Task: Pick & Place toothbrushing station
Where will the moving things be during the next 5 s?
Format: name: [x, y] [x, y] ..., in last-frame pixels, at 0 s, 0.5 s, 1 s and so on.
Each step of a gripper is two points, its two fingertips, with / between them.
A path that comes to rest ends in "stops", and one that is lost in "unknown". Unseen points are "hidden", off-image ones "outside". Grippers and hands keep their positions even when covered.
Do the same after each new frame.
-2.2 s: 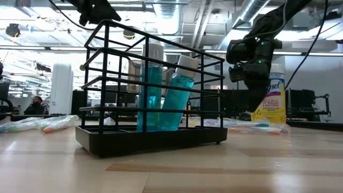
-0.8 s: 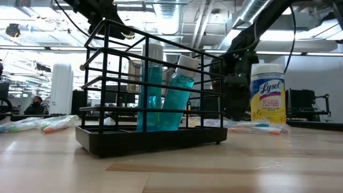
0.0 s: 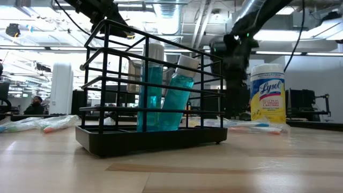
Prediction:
wrapped green toothbrush: [227, 122] [227, 122] [227, 122] [226, 120] [221, 106] [198, 72] [176, 39] [167, 23] [158, 24] [155, 27] [159, 28]
robot's left gripper: [127, 37]/[131, 32] [127, 37]/[131, 33] [126, 46]/[129, 41] [124, 55]/[127, 51] [127, 51]/[130, 46] stops
robot's right gripper: [227, 100]/[230, 105] [225, 113]/[228, 117] [229, 121]/[233, 125] [228, 126]/[228, 126] [206, 94]/[206, 94] [185, 58]/[185, 58] [167, 18]/[167, 18] outside outside outside outside

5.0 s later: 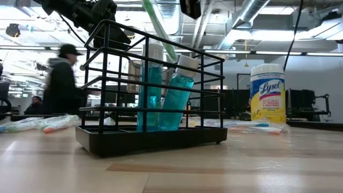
wrapped green toothbrush: [159, 28] [171, 26] [183, 24] [184, 23] [170, 24] [167, 28] [171, 28] [173, 14] [177, 18] [180, 29] [181, 40]
robot's left gripper: [128, 49]/[131, 44] [128, 49]/[131, 43] [122, 65]/[124, 60] [125, 63]/[128, 57] stops
robot's right gripper: outside outside outside outside outside outside outside outside outside outside [177, 1]/[177, 1]

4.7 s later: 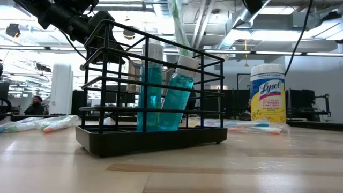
wrapped green toothbrush: [180, 31] [182, 46] [184, 65] [180, 61] [173, 48] [176, 38] [187, 35] [189, 52] [187, 69] [183, 69] [183, 69]
robot's left gripper: [125, 63]/[128, 57] [125, 63]/[128, 57] [125, 63]/[127, 57] [125, 63]/[127, 57] [125, 63]/[127, 57] [125, 63]/[127, 58] [116, 80]/[118, 75] [115, 84]/[117, 79] [115, 83]/[117, 78] [115, 83]/[117, 78] [133, 46]/[134, 39]
robot's right gripper: outside [176, 2]/[176, 2] [179, 24]/[179, 24] [180, 40]/[180, 40] [166, 19]/[166, 19] outside outside [199, 17]/[199, 17] [180, 40]/[180, 40] outside outside

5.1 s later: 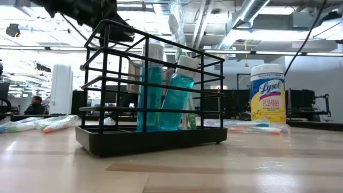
wrapped green toothbrush: [58, 121] [58, 121] [58, 121] [58, 121] [58, 121] [58, 121] [58, 121] [58, 121] [62, 120] [78, 110] [110, 81]
robot's left gripper: [134, 39]/[135, 31] [125, 45]/[126, 37] [109, 68]/[114, 63] [77, 87]/[89, 84] [56, 106]/[69, 106] [59, 112]/[72, 111] [63, 117]/[74, 116] [65, 118]/[74, 117] [70, 119]/[73, 119] [96, 103]/[96, 103] [123, 50]/[123, 50]
robot's right gripper: outside [209, 11]/[217, 21] [201, 27]/[207, 36] [199, 21]/[202, 30] [198, 17]/[201, 27] stops

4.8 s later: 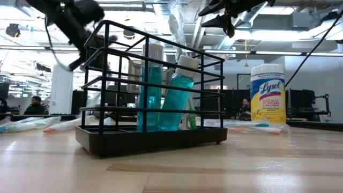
wrapped green toothbrush: [183, 69] [183, 69] [183, 69] [183, 69] [183, 69] [179, 67] [178, 66] [179, 66] [181, 65] [180, 65] [175, 69]
wrapped green toothbrush: [98, 96] [128, 57] [155, 33] [169, 26] [172, 11] [182, 19] [185, 26] [187, 36] [190, 48] [190, 65] [184, 76]
robot's left gripper: [113, 73]/[113, 73] [134, 38]/[134, 38] [156, 22]/[156, 22] outside outside outside outside outside [192, 5]/[192, 5] [194, 20]/[194, 20] [192, 27]/[192, 27]

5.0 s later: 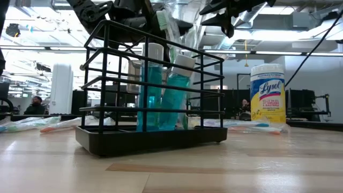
wrapped green toothbrush: [184, 76] [181, 79] [179, 80] stops
robot's left gripper: [192, 27]/[192, 27] [189, 33]/[189, 33] [187, 33]/[187, 33] [171, 36]/[171, 36] [175, 26]/[175, 26] [174, 24]/[174, 24] [181, 5]/[181, 5] outside outside outside outside
robot's right gripper: [200, 15]/[201, 24] [200, 14]/[201, 23] [198, 9]/[199, 19] [198, 10]/[199, 19] [196, 7]/[197, 16] [196, 7]/[197, 16] [197, 1]/[197, 12] outside/[196, 7] outside/[193, 8] outside outside

